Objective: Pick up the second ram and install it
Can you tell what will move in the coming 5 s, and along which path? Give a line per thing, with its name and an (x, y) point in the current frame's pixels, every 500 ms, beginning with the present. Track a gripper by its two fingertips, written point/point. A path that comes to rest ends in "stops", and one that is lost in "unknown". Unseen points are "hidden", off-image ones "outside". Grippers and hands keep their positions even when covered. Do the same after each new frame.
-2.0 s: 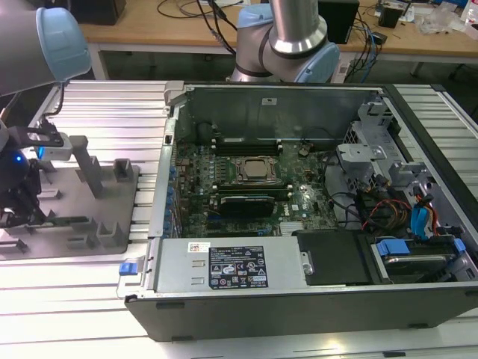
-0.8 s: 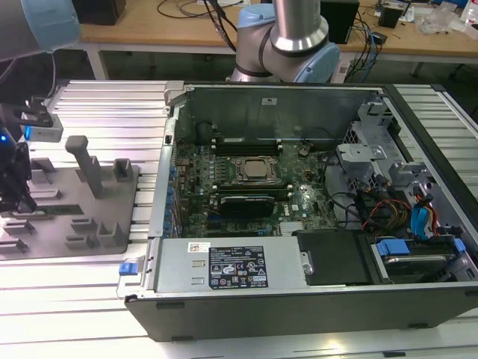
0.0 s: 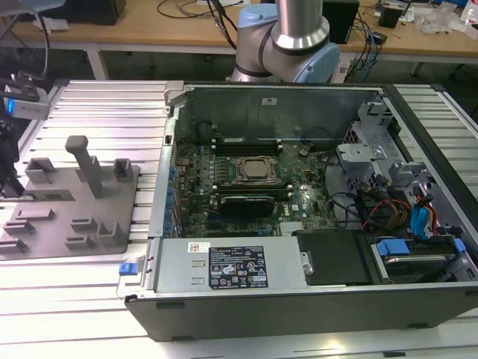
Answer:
green RAM stick: (30, 197) (24, 177) (20, 162) (16, 147) (12, 129) (12, 124) (13, 123) (19, 123) (24, 123) (30, 123) (44, 123)
gripper: (23, 204)/(23, 204) (9, 186)/(9, 186) outside outside outside outside outside outside (4, 133)/(4, 133) (18, 133)/(18, 133) (34, 132)/(34, 132)

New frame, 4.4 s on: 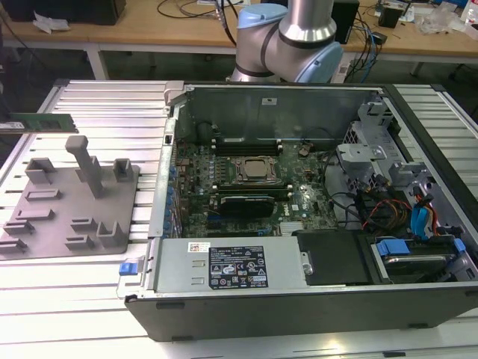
green RAM stick: (28, 123) (42, 123) (56, 123) (70, 123) (86, 123) (111, 123) (146, 124) (174, 124) (206, 125) (236, 125) (255, 126)
gripper: (15, 133)/(15, 133) (31, 132)/(31, 132) (47, 132)/(47, 132) (60, 132)/(60, 132) (82, 132)/(82, 132) (103, 132)/(103, 132) (130, 132)/(130, 132) (161, 132)/(161, 132) (189, 132)/(189, 132) (219, 132)/(219, 132) (242, 130)/(242, 130)

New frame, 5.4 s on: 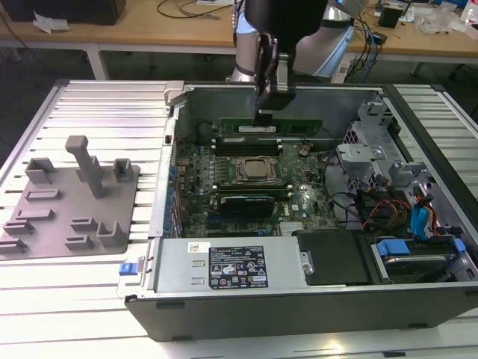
green RAM stick: (270, 127) (292, 131) (296, 134) (289, 135) (280, 137) (271, 140) (266, 142) (266, 142) (266, 143) (265, 145) (264, 150)
gripper: (260, 134)/(260, 134) (277, 137)/(277, 137) (289, 139)/(289, 139) (282, 139)/(282, 139) (267, 145)/(267, 145) (257, 148)/(257, 148) (256, 148)/(256, 148) (256, 148)/(256, 148) (256, 147)/(256, 147) (255, 150)/(255, 150) (255, 154)/(255, 154)

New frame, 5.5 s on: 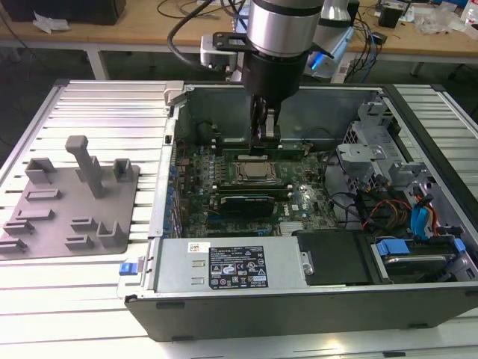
green RAM stick: (264, 156) (262, 160) (260, 164) (258, 169) (257, 175) (255, 178) (254, 179) stops
gripper: (254, 161)/(254, 161) (253, 165)/(253, 165) (251, 169)/(251, 169) (249, 174)/(249, 174) (247, 179)/(247, 179) (247, 182)/(247, 182) (245, 184)/(245, 184) (245, 186)/(245, 186) stops

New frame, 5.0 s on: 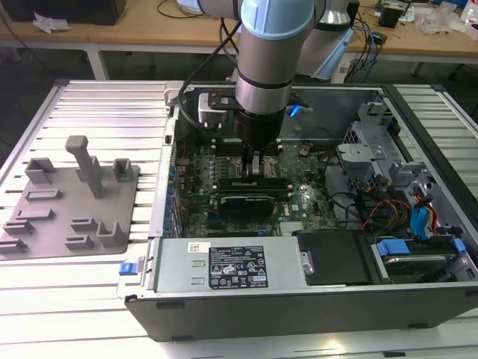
gripper: (245, 188)/(245, 188) (245, 188)/(245, 188) (245, 188)/(245, 188) (245, 188)/(245, 188) (245, 188)/(245, 188) (245, 188)/(245, 188) (245, 189)/(245, 189) (245, 190)/(245, 190) (244, 192)/(244, 192) (244, 190)/(245, 193) (246, 177)/(246, 180)

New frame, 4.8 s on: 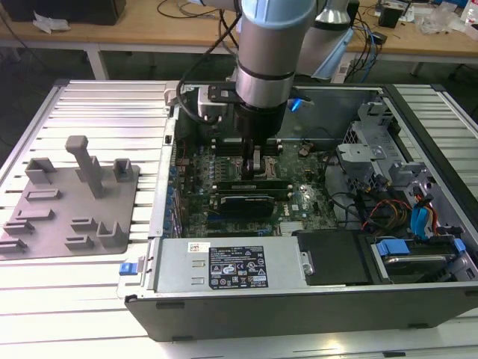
gripper: (245, 184)/(245, 187) (248, 173)/(248, 176) (258, 173)/(258, 176) (258, 174)/(258, 174) (258, 174)/(258, 174) (258, 174)/(258, 174) (259, 174)/(259, 174) (267, 174)/(267, 174) (272, 174)/(272, 174) (273, 176)/(273, 176) (278, 177)/(278, 177)

